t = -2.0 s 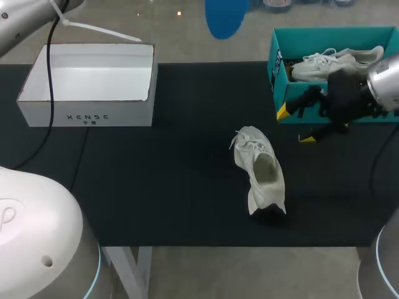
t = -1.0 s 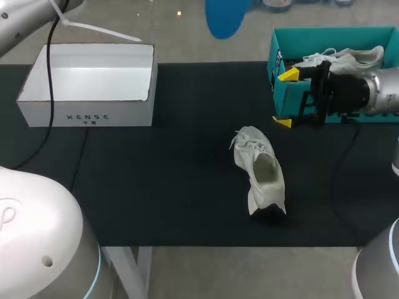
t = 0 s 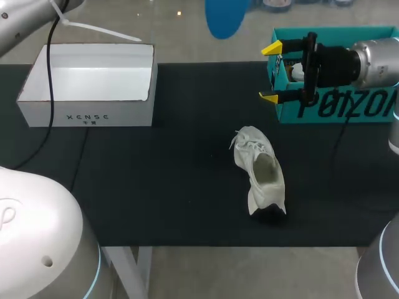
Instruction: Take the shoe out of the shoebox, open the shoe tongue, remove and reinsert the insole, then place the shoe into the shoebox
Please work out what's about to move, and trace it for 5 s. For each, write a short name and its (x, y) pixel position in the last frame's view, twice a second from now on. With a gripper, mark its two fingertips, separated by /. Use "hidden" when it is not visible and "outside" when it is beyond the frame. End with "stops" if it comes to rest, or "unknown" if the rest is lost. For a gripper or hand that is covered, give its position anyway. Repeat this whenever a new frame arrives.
black and blue insole: (224, 5) (224, 5) (224, 5) (230, 5) (225, 16) (219, 26) (215, 37) (214, 43) (215, 67) (227, 79) (243, 82)
robot's left gripper: outside outside outside outside outside (211, 6)/(211, 8) (206, 29)/(205, 31) (205, 31)/(205, 33) (204, 62)/(203, 64) (219, 80)/(218, 82) (241, 84)/(240, 86)

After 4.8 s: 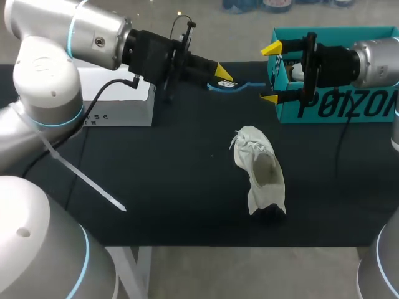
black and blue insole: (236, 83) (253, 80) (249, 83) (258, 76) (256, 80) (256, 83) stops
robot's left gripper: (232, 83)/(231, 85) (250, 79)/(249, 80) (245, 80)/(244, 82) (253, 85)/(252, 87) (250, 91)/(245, 99) (228, 71)/(203, 103) (217, 35)/(183, 64) (224, 36)/(183, 52) (227, 34)/(185, 44) (245, 34)/(203, 37) (250, 17)/(208, 17)
robot's right gripper: (262, 54)/(260, 92) (262, 54)/(260, 92) (262, 58)/(260, 89) (261, 72)/(261, 75) stops

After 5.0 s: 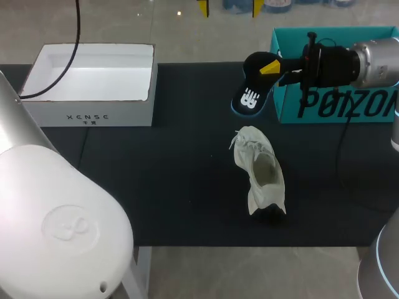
black and blue insole: (256, 83) (261, 90) (257, 96) stops
robot's left gripper: (250, 17)/(208, 17) (252, 16)/(210, 14) (252, 17)/(210, 15) (252, 17)/(210, 15) (233, 9)/(191, 12) (190, 48)/(154, 58) (178, 55)/(154, 80) (185, 47)/(178, 85) (180, 48)/(178, 89) (181, 43)/(178, 83) (195, 46)/(190, 85)
robot's right gripper: (261, 73)/(261, 75) (264, 78)/(264, 80) (261, 84)/(261, 86) stops

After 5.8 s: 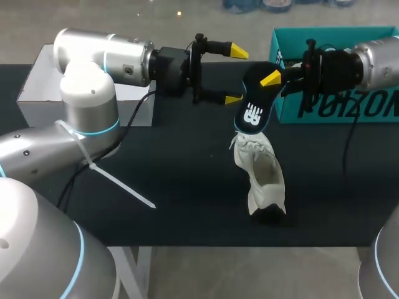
black and blue insole: (258, 97) (258, 97) (258, 97) (258, 98) (258, 99) (253, 102) (249, 105) (248, 107) (247, 109) stops
robot's left gripper: (247, 59)/(242, 95) (252, 64)/(247, 91) (255, 72)/(251, 91) (254, 80)/(253, 84) (253, 82)/(253, 84) (248, 84)/(248, 86) (243, 87)/(243, 89) (243, 89)/(242, 91) (241, 91)/(240, 93) stops
robot's right gripper: (262, 85)/(262, 87) (262, 85)/(262, 87) (262, 85)/(262, 87) (262, 85)/(262, 87) (262, 85)/(262, 87) (276, 74)/(278, 96) (313, 67)/(327, 95) (312, 72)/(339, 88) (337, 105)/(364, 111) (353, 106)/(379, 109) (372, 98)/outside

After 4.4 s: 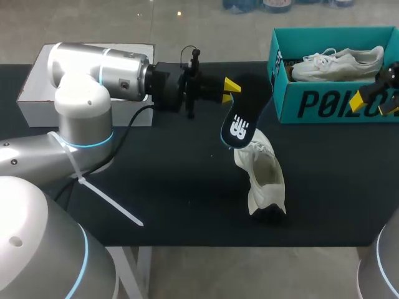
black and blue insole: (246, 110) (247, 111) (248, 112) (248, 112) (248, 112) (248, 113) (263, 163) (269, 188) (263, 195) (265, 190) (272, 187)
robot's left gripper: (240, 92)/(240, 94) (240, 93)/(240, 95) (241, 94)/(241, 95) (241, 94)/(241, 95) (241, 94)/(241, 95) (241, 95)/(241, 97) (251, 142)/(250, 144) (257, 176)/(257, 178) (251, 186)/(251, 187) (252, 180)/(251, 182) (263, 176)/(262, 178)
robot's right gripper: (352, 108)/(378, 112) (368, 98)/(397, 99) (374, 98)/outside stops

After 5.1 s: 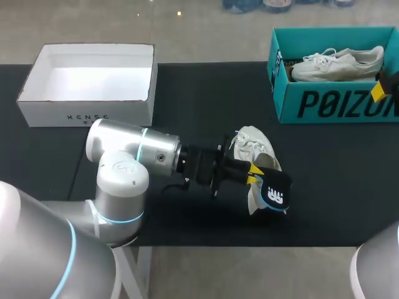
black and blue insole: (274, 187) (272, 184) (270, 182) (270, 183) (270, 185) (271, 186) (270, 182) (269, 176) stops
robot's left gripper: (263, 177)/(262, 178) (259, 178)/(258, 179) (262, 174)/(262, 176) (261, 171)/(261, 172) (263, 165)/(259, 181) (265, 168)/(261, 185) (267, 176)/(267, 178) (262, 172)/(261, 174) (267, 166)/(263, 179) (264, 169)/(260, 183) (265, 175)/(264, 177)

